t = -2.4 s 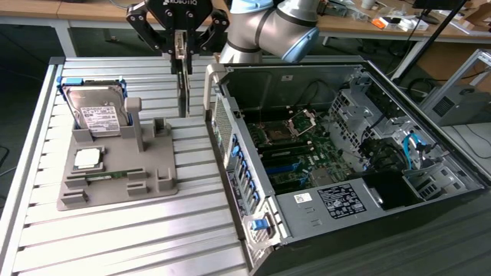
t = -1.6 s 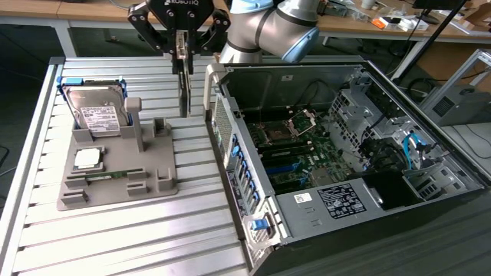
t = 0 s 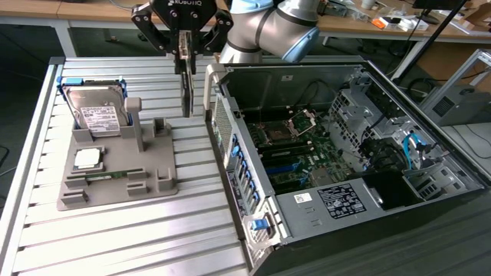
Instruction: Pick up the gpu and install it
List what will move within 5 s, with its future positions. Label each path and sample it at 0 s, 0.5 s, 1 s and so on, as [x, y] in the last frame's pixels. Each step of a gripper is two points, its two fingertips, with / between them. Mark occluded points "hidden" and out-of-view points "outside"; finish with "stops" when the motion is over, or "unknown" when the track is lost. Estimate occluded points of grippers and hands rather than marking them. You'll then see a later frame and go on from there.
graphics card: [186, 79] [187, 79] [188, 79] [189, 79] [190, 79] [191, 79] [193, 80] [195, 80] [197, 80] [200, 81] [204, 81]
gripper: [190, 70]/[179, 70] [191, 70]/[180, 70] [192, 70]/[181, 70] [193, 70]/[182, 70] [193, 70]/[183, 70] [194, 70]/[184, 70] [196, 70]/[185, 70] [198, 71]/[188, 71] [201, 71]/[190, 71] [206, 71]/[195, 71] [209, 71]/[199, 71]

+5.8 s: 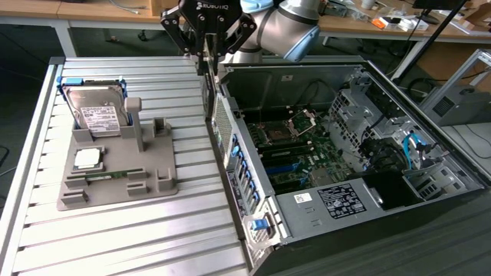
graphics card: [209, 81] [210, 79] [210, 78] [213, 77] [217, 78] [222, 78] [227, 79] [232, 79] [236, 80] [240, 80] [243, 81]
gripper: [212, 71]/[201, 71] [212, 70]/[202, 70] [212, 68]/[202, 68] [215, 68]/[205, 68] [220, 68]/[210, 68] [225, 69]/[214, 69] [229, 69]/[219, 69] [234, 70]/[224, 70] [238, 70]/[228, 70] [242, 71]/[232, 70] [245, 71]/[236, 71]

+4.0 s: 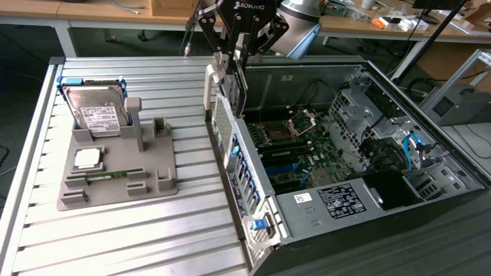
graphics card: [236, 80] [240, 80] [243, 81] [246, 81] [249, 81] [251, 81] [254, 81] [256, 81] [259, 81] [261, 81] [263, 81]
gripper: [238, 70]/[228, 70] [242, 71]/[232, 70] [245, 71]/[236, 71] [249, 71]/[239, 71] [251, 72]/[242, 71] [254, 72]/[244, 71] [257, 72]/[247, 72] [259, 72]/[250, 72] [261, 72]/[252, 72] [264, 73]/[254, 72] [265, 73]/[256, 72]

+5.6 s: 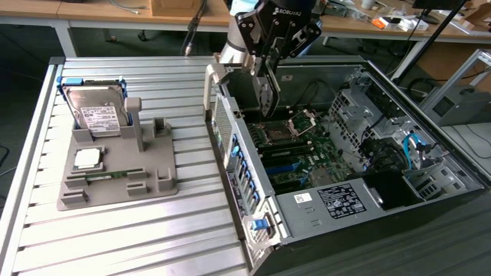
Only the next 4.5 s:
graphics card: [266, 81] [268, 82] [271, 82] [273, 82] [275, 82] [277, 83] [280, 83] [282, 83] [284, 83] [286, 84]
gripper: [268, 73]/[259, 73] [270, 73]/[261, 73] [272, 73]/[263, 73] [275, 74]/[266, 73] [277, 74]/[268, 73] [279, 74]/[270, 74] [281, 74]/[273, 74] [283, 74]/[274, 74] [285, 75]/[276, 74] [287, 75]/[279, 74]

